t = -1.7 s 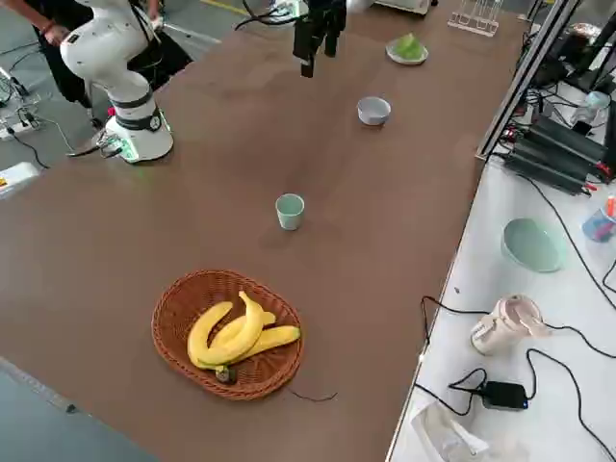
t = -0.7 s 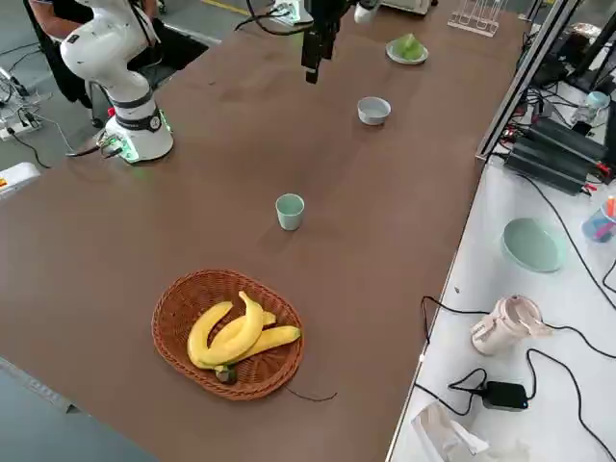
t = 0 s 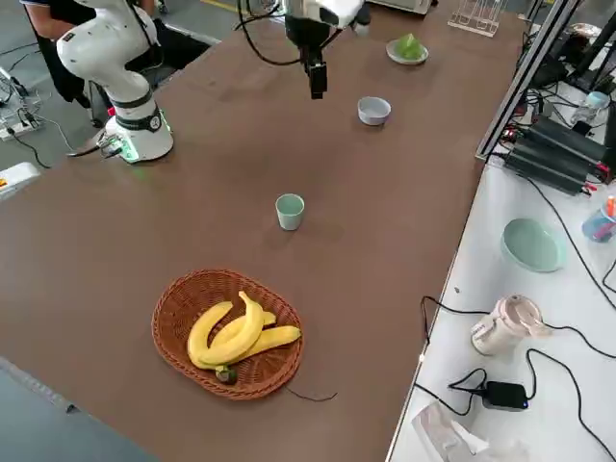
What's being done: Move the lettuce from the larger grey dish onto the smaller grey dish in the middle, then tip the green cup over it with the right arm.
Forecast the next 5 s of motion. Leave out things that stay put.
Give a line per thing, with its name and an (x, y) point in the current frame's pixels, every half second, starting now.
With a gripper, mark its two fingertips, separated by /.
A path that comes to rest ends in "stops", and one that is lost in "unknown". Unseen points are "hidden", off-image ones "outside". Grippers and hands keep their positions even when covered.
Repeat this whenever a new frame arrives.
green lettuce leaf: (408, 47) (408, 47) (408, 47) (408, 47) (408, 47) (411, 42) (419, 28) (411, 43) (395, 70) (385, 87) (377, 100)
robot's left gripper: outside (436, 9)/outside (423, 32)/(418, 22) (415, 47)/(410, 36) (413, 48)/(410, 41) (411, 42)/(411, 42) (427, 17)/(427, 16) (415, 31)/(414, 30) (395, 74)/(394, 73) (384, 90)/(384, 90) (382, 92)/(382, 91)
robot's right gripper: (316, 99)/(305, 66) (310, 138)/(286, 111) (291, 184)/(262, 163) (291, 205)/(262, 190) (287, 225)/(260, 212) (293, 236)/(266, 224) (291, 240)/(265, 225) (293, 238)/(267, 224) (297, 236)/(271, 222) (298, 235)/(273, 222) (303, 232)/(278, 219)

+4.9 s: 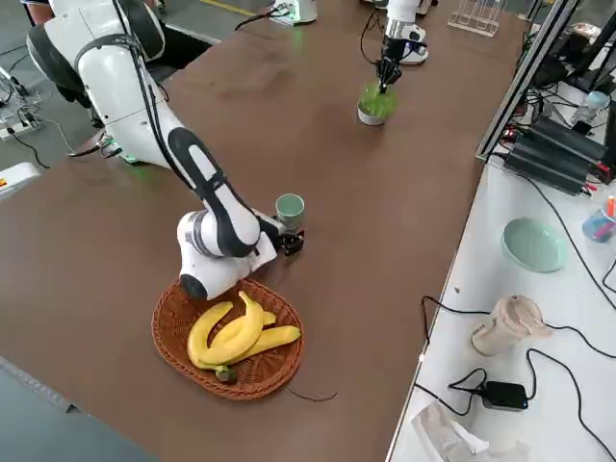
green cup: (290, 212) (291, 211) (292, 211) (294, 209) hidden hidden hidden hidden (387, 104) (375, 96) (371, 94)
robot's left gripper: (383, 91)/(382, 91) (385, 95)/(380, 91) (399, 82)/(386, 72) (441, 15)/(424, 8) outside outside outside outside outside stops
robot's right gripper: (302, 233)/(276, 220) (304, 230)/(279, 217) (305, 224)/(280, 211) (304, 219)/(286, 210) (325, 210)/(307, 199) (351, 193)/(334, 182) (372, 170)/(356, 158) (384, 148)/(370, 134) (389, 119)/(377, 106) (379, 105)/(368, 91) (370, 104)/(361, 90)

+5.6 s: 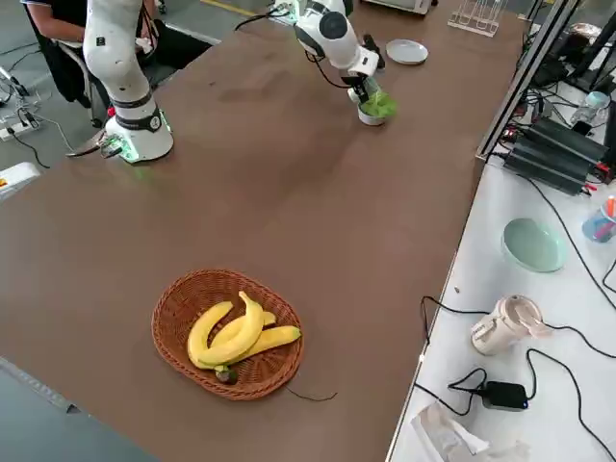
robot's right gripper: (364, 100)/(357, 85) (362, 101)/(356, 85) (363, 108)/(359, 92) (360, 106)/(357, 89) (357, 101)/(356, 84) (355, 99)/(355, 82) (353, 98)/(354, 81) (352, 97)/(353, 80) (352, 98)/(353, 80) (350, 95)/(353, 78) (348, 91)/(353, 75)

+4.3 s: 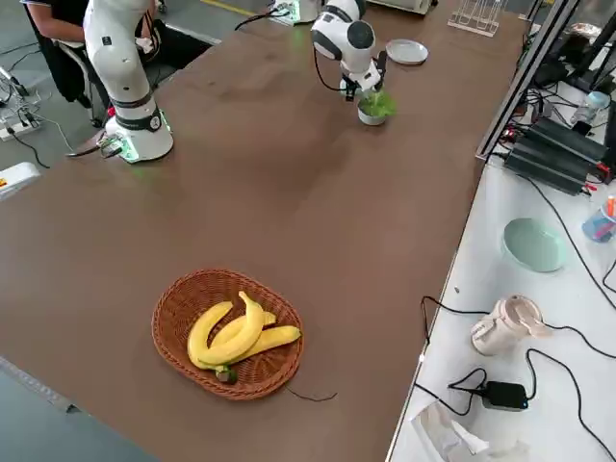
green cup: (363, 90) (362, 87) (361, 85) (361, 83) (363, 83) (365, 84) hidden hidden hidden hidden (265, 202)
robot's right gripper: (350, 96)/(353, 79) (349, 93)/(353, 76) (348, 90)/(354, 73) (347, 88)/(355, 72) (350, 88)/(359, 73) (351, 90)/(359, 74) (363, 113)/(356, 96) (345, 144)/(328, 133) (310, 173)/(290, 167) (285, 199)/(267, 191) (276, 212)/(259, 203)

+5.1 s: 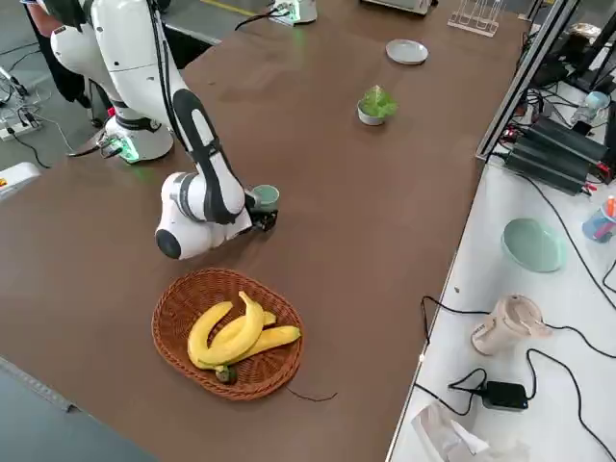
green cup: (265, 202) (265, 206) (265, 210) (266, 214) stops
robot's right gripper: (275, 213)/(258, 203) (278, 217)/(254, 204) (275, 228)/(251, 214) (280, 228)/(255, 213) (297, 217)/(273, 197) (324, 207)/(310, 179) (325, 205)/(323, 173) (339, 186)/(346, 155) (355, 149)/(362, 118) (345, 99)/(355, 71) (295, 54)/(310, 31)

